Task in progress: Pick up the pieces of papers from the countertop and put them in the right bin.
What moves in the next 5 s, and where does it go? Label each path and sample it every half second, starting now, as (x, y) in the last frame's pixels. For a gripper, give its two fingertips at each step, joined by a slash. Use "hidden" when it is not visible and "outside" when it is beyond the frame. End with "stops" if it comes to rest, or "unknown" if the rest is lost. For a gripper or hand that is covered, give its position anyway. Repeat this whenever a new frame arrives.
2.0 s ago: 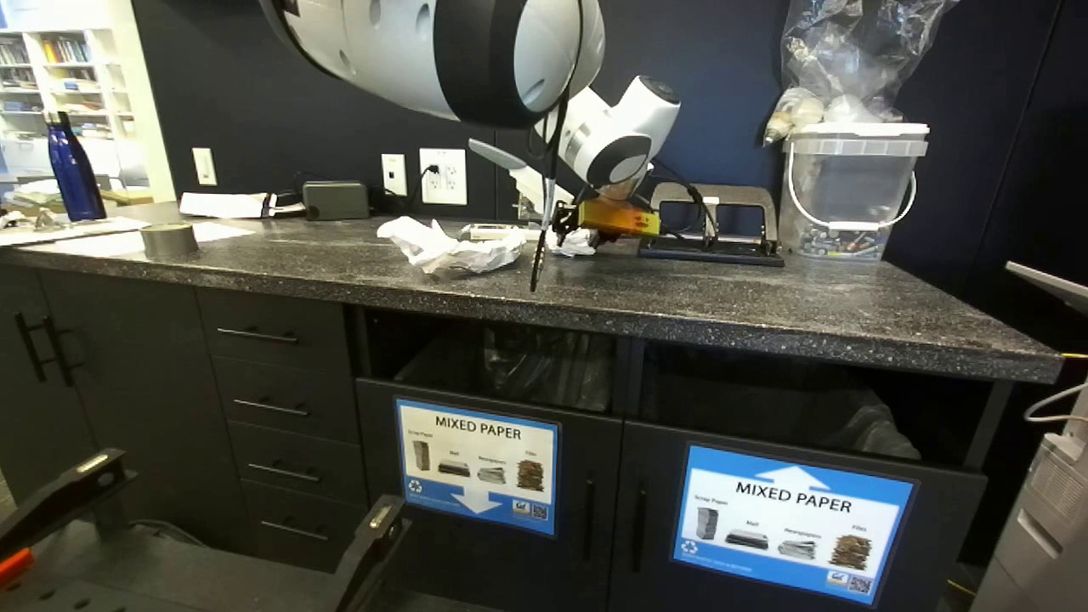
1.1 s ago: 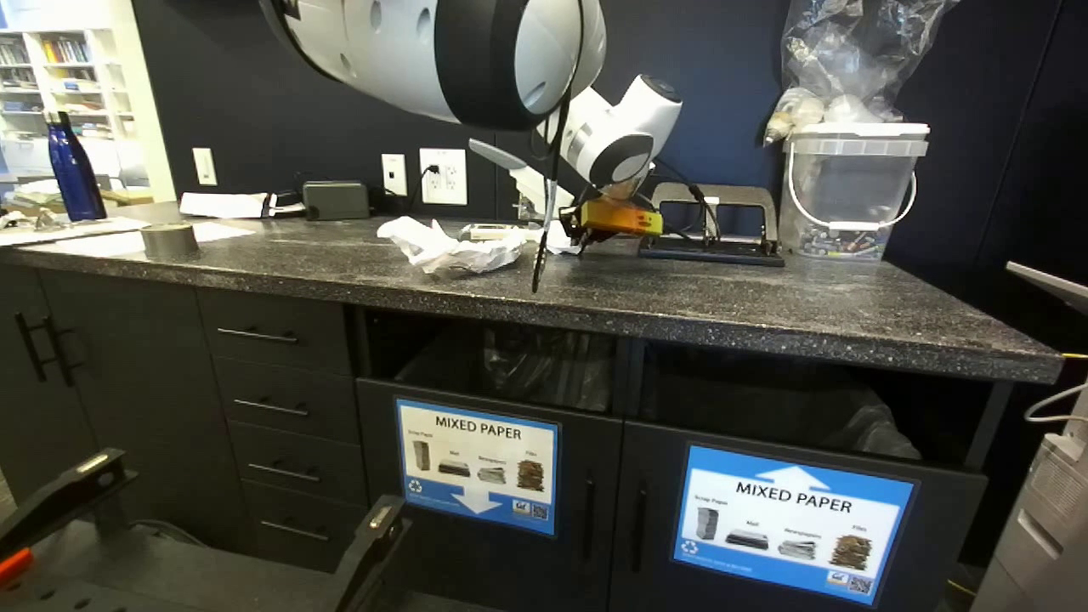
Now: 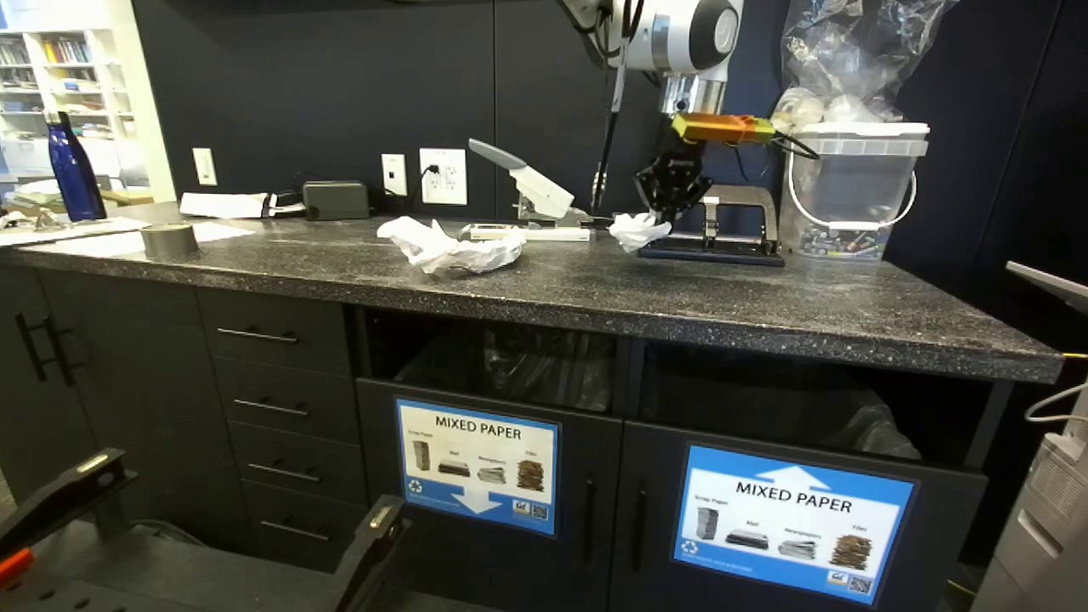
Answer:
crumpled white paper: (639, 229) (698, 225) (745, 237) (779, 260) (761, 384) (734, 446) (731, 439) (738, 417) (743, 401) hidden hidden
gripper: (669, 235)/(662, 235) (735, 226)/(727, 226) (794, 242)/(785, 240) (834, 260)/(825, 257) (834, 390)/(823, 387) (781, 492)/(770, 491) (767, 444)/(756, 442) (783, 434)/(772, 432) (778, 428)/(768, 425) (761, 427)/(753, 425) (751, 405)/(743, 404)

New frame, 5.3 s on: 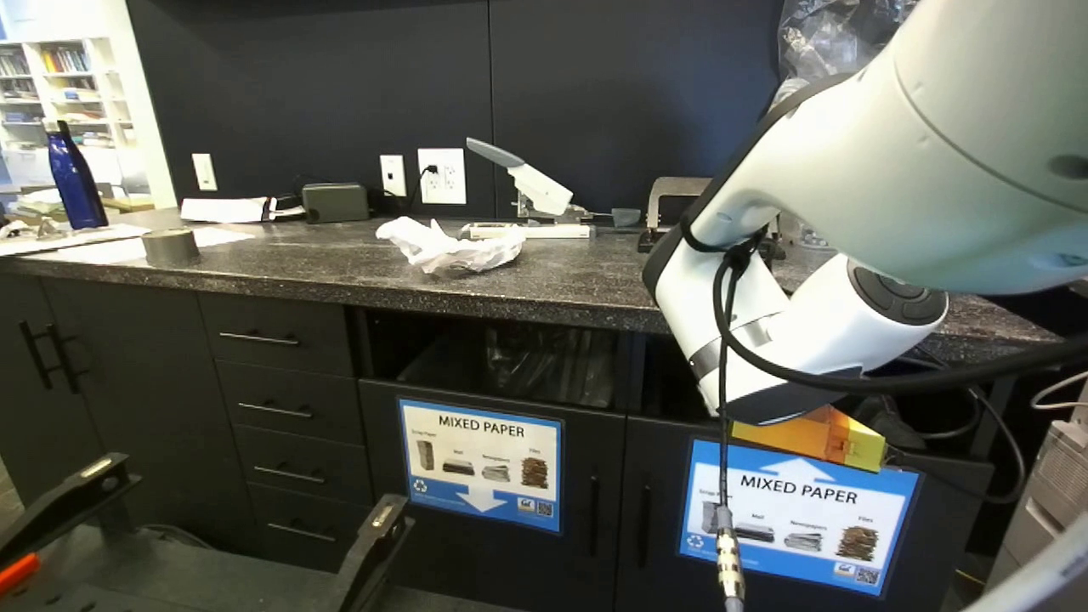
gripper: (756, 402)/(736, 398) (774, 405)/(717, 392) (756, 414)/(690, 407) (686, 389)/(617, 381) (581, 316)/(505, 287) (519, 267)/(444, 244) (483, 263)/(414, 254) (475, 245)/(415, 238) (477, 248)/(426, 233) (482, 254)/(435, 240) (487, 266)/(440, 258)

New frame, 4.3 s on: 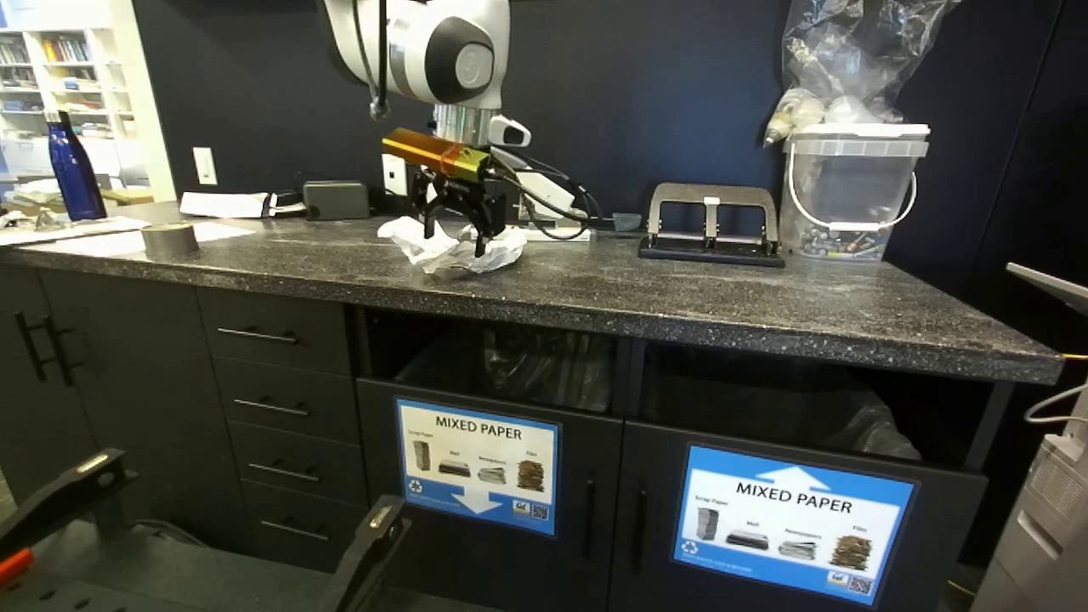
long crumpled white paper: (474, 257) (473, 255) (471, 253) (481, 253) (477, 261) (462, 295) (444, 346) (434, 393) (432, 416) (446, 425) (462, 425)
gripper: (480, 255)/(432, 239) (488, 262)/(441, 253) (483, 271)/(439, 263) (471, 275)/(453, 272) (471, 282)/(463, 281) (446, 316)/(436, 315) (404, 393)/(388, 392) (428, 416)/(418, 416) (427, 435)/(418, 433) (443, 440)/(434, 440) (457, 438)/(449, 438)

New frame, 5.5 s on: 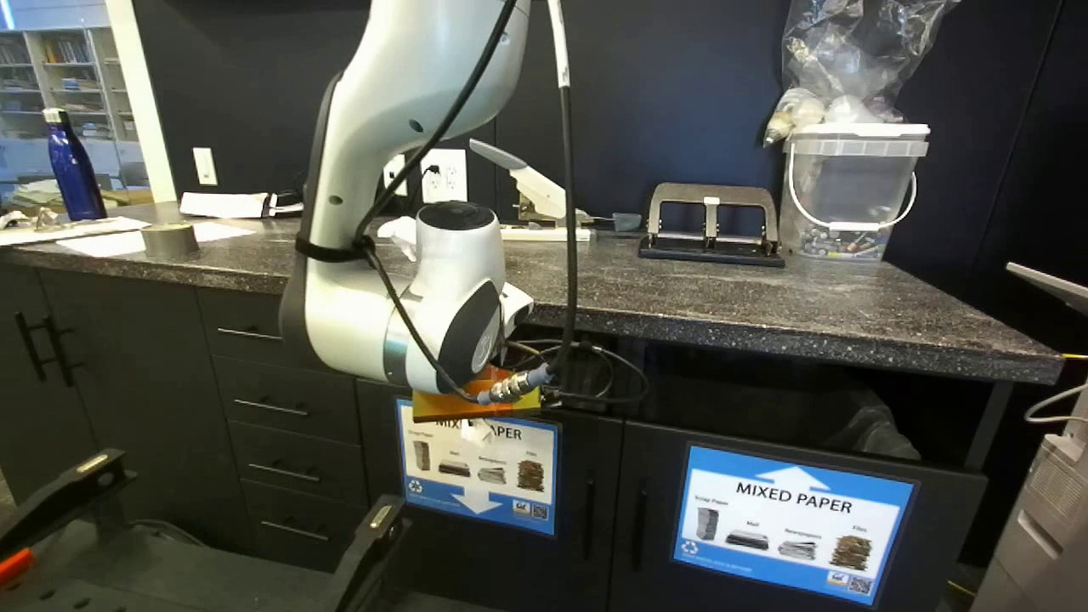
long crumpled white paper: (483, 403) (496, 391) (510, 379) hidden hidden hidden hidden hidden hidden hidden hidden
gripper: (477, 419)/(470, 420) (493, 403)/(487, 403) (508, 376)/(502, 375) (512, 367)/(506, 366) (508, 365)/(498, 363) (519, 367)/(480, 360) (520, 371)/(468, 363) (475, 384)/(412, 379) (408, 356)/(330, 360) (425, 255)/(356, 263) (470, 199)/(411, 205)

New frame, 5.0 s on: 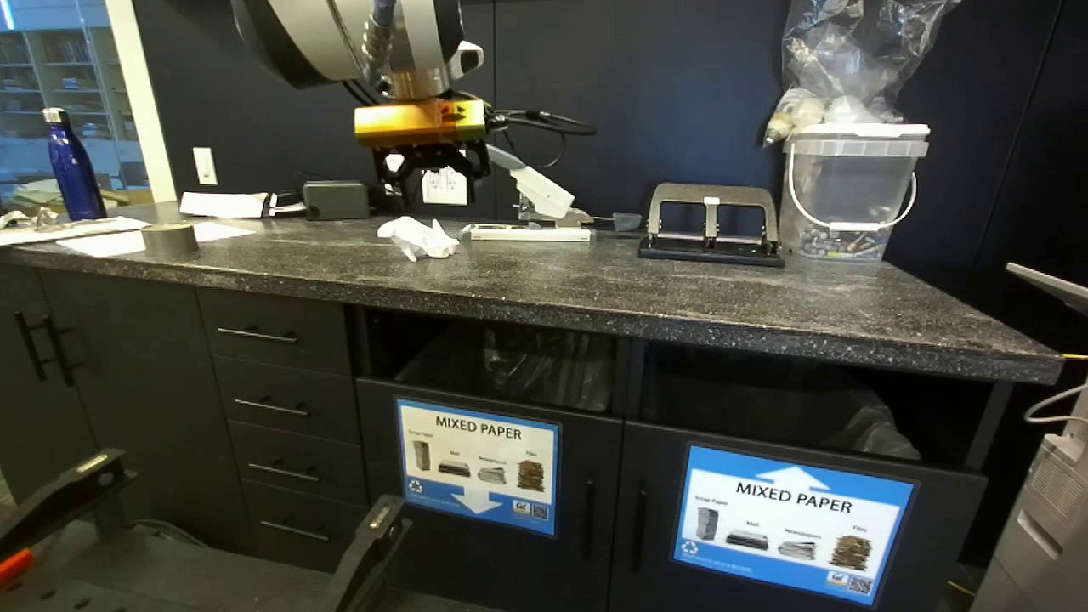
crumpled white paper: (418, 238) (418, 238) (418, 238) (418, 238) (419, 238) (423, 238) (434, 239) (438, 241) (436, 264) (432, 292) (433, 336)
gripper: (470, 199)/(411, 205) (428, 231)/(373, 225) (389, 222)/(336, 213) (396, 217)/(344, 215) (417, 214)/(368, 220) (439, 221)/(393, 229) (452, 235)/(420, 241) (448, 245)/(441, 247) (458, 256)/(453, 257) (461, 280)/(455, 281) (442, 355)/(436, 354)

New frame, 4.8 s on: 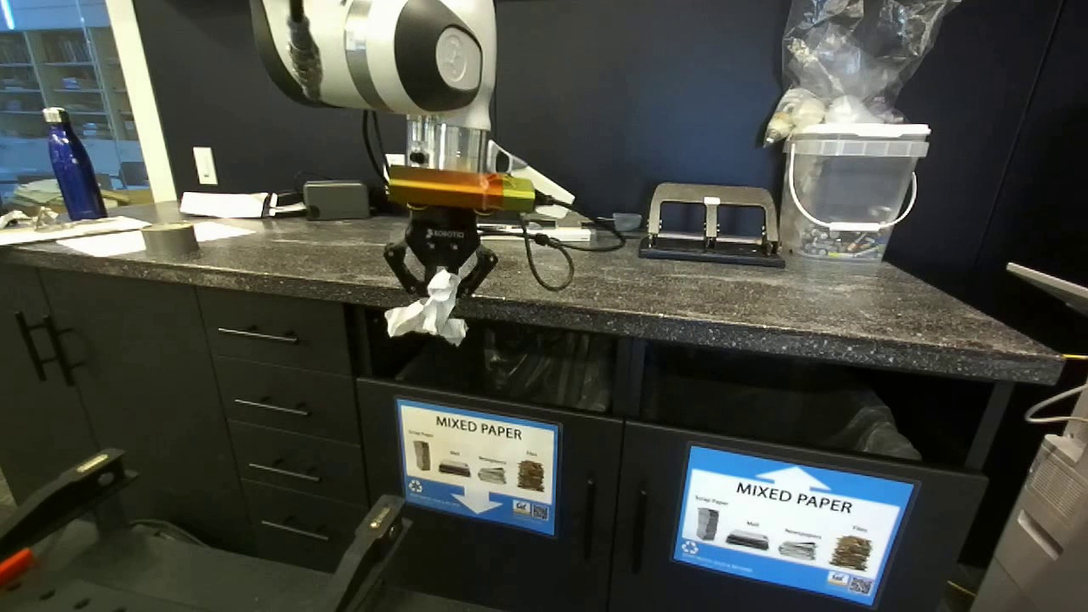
crumpled white paper: (430, 309) (446, 352) (474, 361) hidden hidden hidden hidden hidden hidden hidden hidden
gripper: (444, 323)/(437, 323) (455, 368)/(449, 368) (497, 341)/(491, 340) (482, 412)/(477, 411) (467, 394)/(462, 393) (491, 371)/(487, 370) (500, 359)/(496, 357) (500, 359)/(496, 357) (489, 356)/(486, 355) (483, 359)/(467, 354) (489, 363)/(444, 351)

